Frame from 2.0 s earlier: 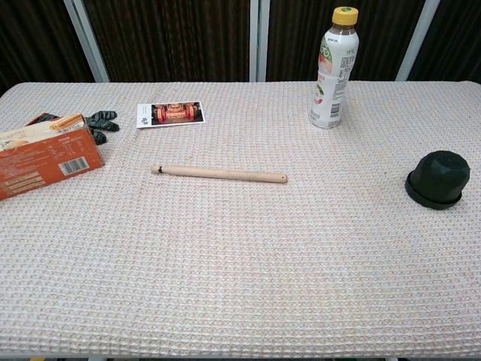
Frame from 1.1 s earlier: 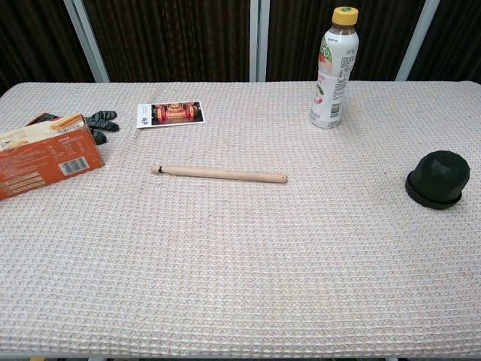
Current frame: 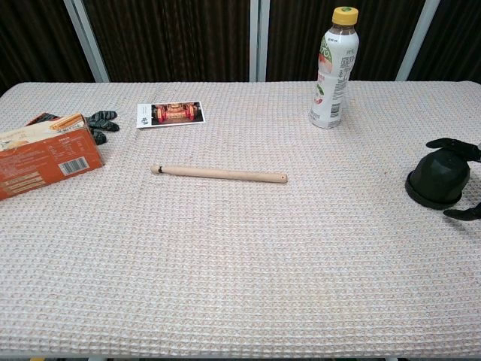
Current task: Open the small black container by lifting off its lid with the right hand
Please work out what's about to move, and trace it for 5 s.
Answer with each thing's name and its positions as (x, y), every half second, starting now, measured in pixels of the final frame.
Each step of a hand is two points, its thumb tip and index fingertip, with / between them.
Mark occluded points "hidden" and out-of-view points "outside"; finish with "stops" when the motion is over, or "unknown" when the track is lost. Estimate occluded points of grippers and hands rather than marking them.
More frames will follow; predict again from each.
black dome-shaped lid: (439, 176) (438, 176) (438, 176) (438, 175) (437, 172) (440, 168) (436, 144) (447, 44) (434, 120) (459, 35) (417, 160)
black round container base: (433, 189) (432, 189) (432, 189) (432, 188) (431, 185) (435, 180) (428, 157) (440, 55) (428, 133) (456, 44) (410, 174)
right robot hand: (445, 213)/(427, 145) (438, 208)/(426, 138) (438, 208)/(426, 140) (438, 208)/(427, 141) (437, 204)/(427, 136) (440, 199)/(434, 145) (434, 178)/(431, 120) (447, 85)/(442, 16) (427, 183)/(421, 123) outside (418, 195)/(410, 133)

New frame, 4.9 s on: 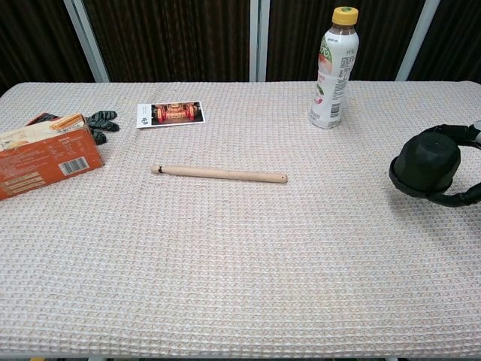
black dome-shaped lid: (427, 162) (375, 152) (431, 120) (438, 130) (356, 150) (357, 132) (303, 139) (371, 144) (383, 158) (383, 170) (385, 176)
black round container base: (420, 176) (370, 165) (422, 135) (430, 145) (351, 165) (351, 147) (300, 154) (367, 158) (380, 171) (380, 182) (380, 188)
right robot hand: (428, 197)/(419, 135) (378, 187)/(374, 124) (430, 157)/(428, 92) (438, 168)/(433, 102) (361, 187)/(352, 120) (360, 170)/(354, 103) (309, 175)/(301, 109) (373, 179)/(369, 117) (386, 191)/(380, 133) (386, 200)/(378, 145) (390, 205)/(376, 135)

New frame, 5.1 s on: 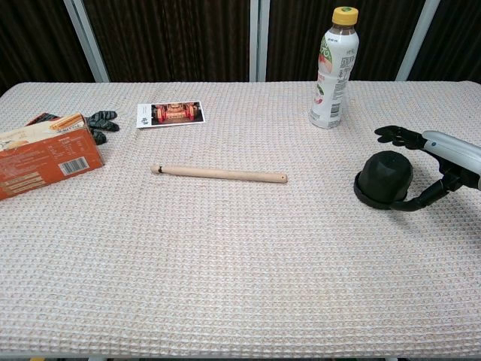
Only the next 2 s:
black dome-shaped lid: (386, 177) (386, 177) (382, 171) (408, 138) (464, 148)
right robot hand: (391, 205)/(376, 132) (386, 195)/(376, 123) (386, 183)/(378, 111) (412, 151)/(411, 72) (469, 159)/(473, 86)

